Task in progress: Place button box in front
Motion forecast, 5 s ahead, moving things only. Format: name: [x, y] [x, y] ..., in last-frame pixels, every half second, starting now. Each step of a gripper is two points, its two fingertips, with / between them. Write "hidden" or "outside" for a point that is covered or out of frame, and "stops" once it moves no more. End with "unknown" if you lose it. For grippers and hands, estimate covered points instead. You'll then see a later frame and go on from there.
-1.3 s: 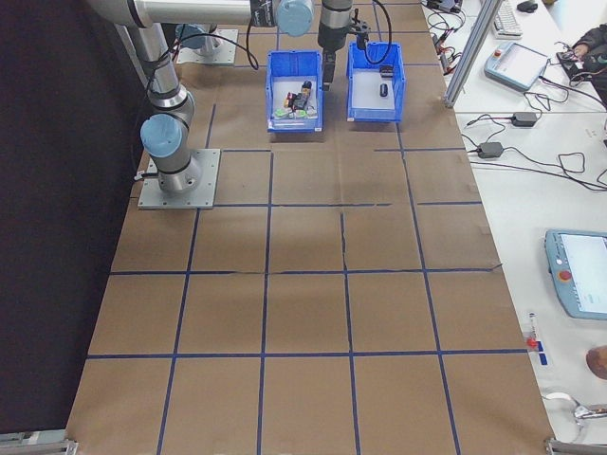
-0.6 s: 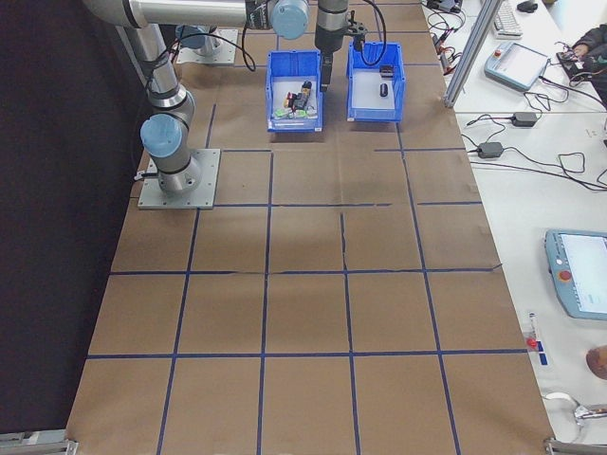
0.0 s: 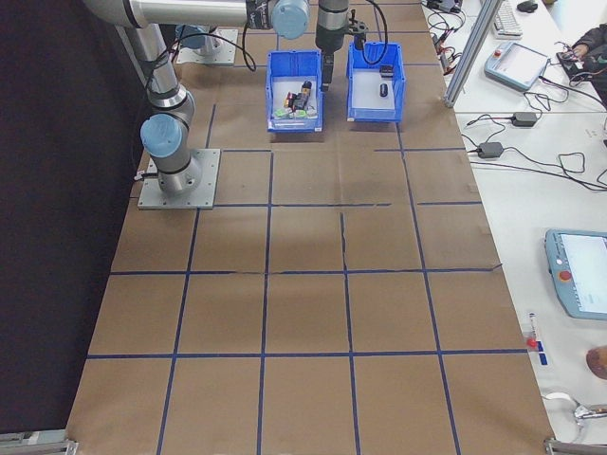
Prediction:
blue bin with two black parts: [376, 82] [376, 82] [376, 82] [376, 82] [376, 82] [376, 82] [376, 82] [376, 82] [380, 84] [394, 88] [407, 92]
robot's left gripper: outside outside outside [277, 4]/[299, 10] [267, 28]/[290, 32] [261, 50]/[283, 53] [264, 65]/[285, 66] [261, 72]/[284, 74] [260, 76]/[281, 79] [268, 89]/[273, 89] [273, 87]/[273, 87]
robot's right gripper: [325, 73]/[324, 91] [333, 73]/[333, 92] [348, 67]/[356, 86] [357, 62]/[376, 76] [353, 54]/[377, 62] [342, 52]/[365, 54] [343, 62]/[366, 62] [346, 74]/[355, 74] [352, 72]/[353, 72] [360, 65]/[361, 65] [377, 73]/[377, 73]

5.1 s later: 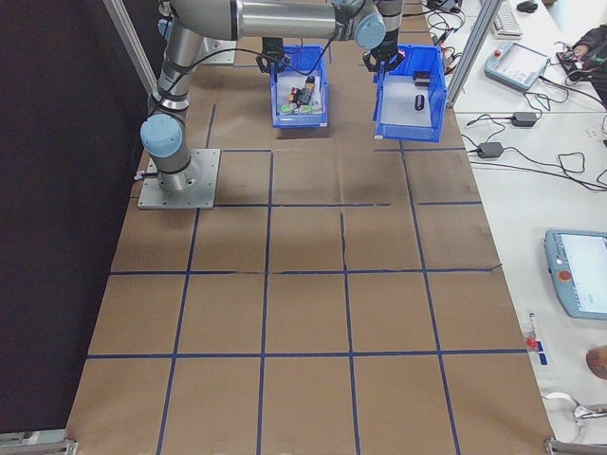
blue bin with colored buttons: [300, 86] [323, 76] [346, 65] [369, 56] [382, 72] [396, 88] stops
blue bin with two black parts: [411, 93] [392, 117] [373, 141] [354, 163] [349, 162] [343, 161] [334, 152] [324, 142] [315, 133] [309, 121] [303, 109]
robot's left gripper: [275, 83]/[275, 83] [286, 67]/[286, 67] [312, 51]/[312, 51] [345, 55]/[345, 55] [368, 70]/[369, 69] [362, 77]/[385, 76] [362, 60]/[387, 58] [356, 13]/[379, 14] outside outside outside
robot's right gripper: [381, 80]/[382, 80] [382, 110]/[383, 110] [353, 136]/[353, 136] [318, 145]/[318, 145] [309, 145]/[310, 145] [309, 145]/[309, 145] [306, 144]/[307, 144] [298, 135]/[299, 135] [287, 115]/[288, 115] [280, 105]/[281, 105] [277, 100]/[278, 100]

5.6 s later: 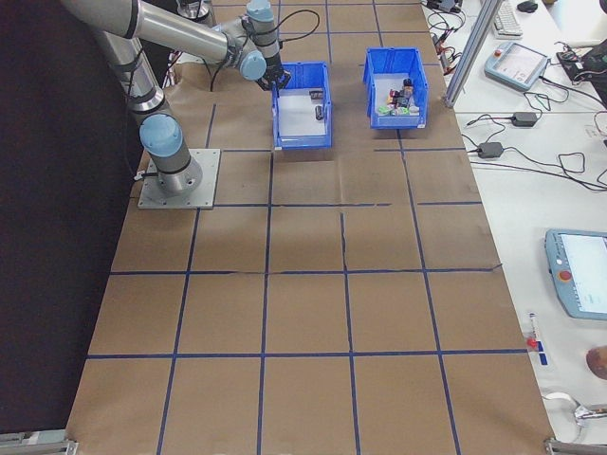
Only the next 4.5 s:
robot's right gripper: [278, 97]/[278, 97] [280, 96]/[280, 96] [279, 94]/[280, 94] [267, 91]/[289, 89] [269, 87]/[292, 86] [282, 77]/[306, 77] [306, 71]/[326, 81] [324, 73]/[331, 92] [326, 74]/[326, 94] [327, 75]/[325, 94]

